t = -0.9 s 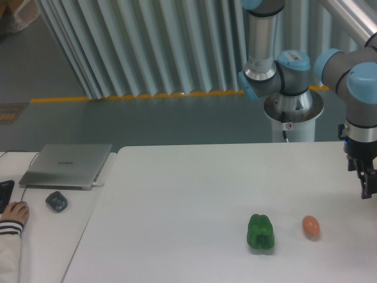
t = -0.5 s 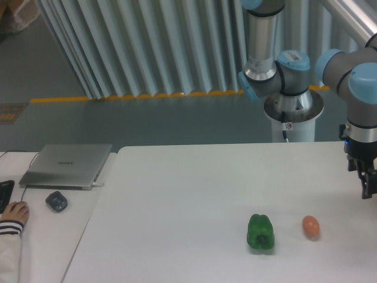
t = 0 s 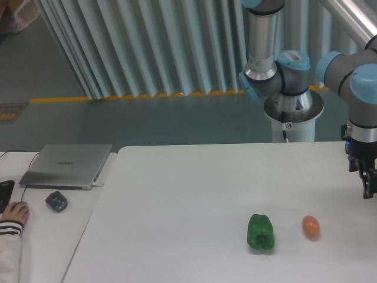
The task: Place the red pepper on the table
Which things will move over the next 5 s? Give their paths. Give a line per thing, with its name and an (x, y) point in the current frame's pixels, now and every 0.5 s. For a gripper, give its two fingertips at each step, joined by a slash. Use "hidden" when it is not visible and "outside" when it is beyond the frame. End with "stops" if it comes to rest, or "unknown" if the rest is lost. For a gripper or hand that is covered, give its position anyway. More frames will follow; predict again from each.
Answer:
gripper: (366, 195)/(352, 170) (374, 195)/(357, 172) outside/(369, 171) outside outside outside outside outside outside outside outside

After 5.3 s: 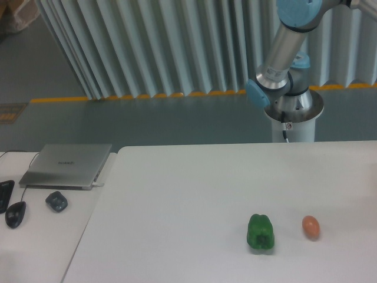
red pepper: hidden hidden (375, 185) (366, 195) (356, 208) (353, 218) (348, 224) (344, 228) (348, 229) stops
gripper: outside outside outside (376, 197)/(361, 188) (367, 211)/(353, 203) (364, 225)/(350, 217) (360, 229)/(346, 221) (355, 232)/(340, 222) (364, 233)/(333, 215) (369, 225)/(341, 204) (357, 210)/(340, 185)

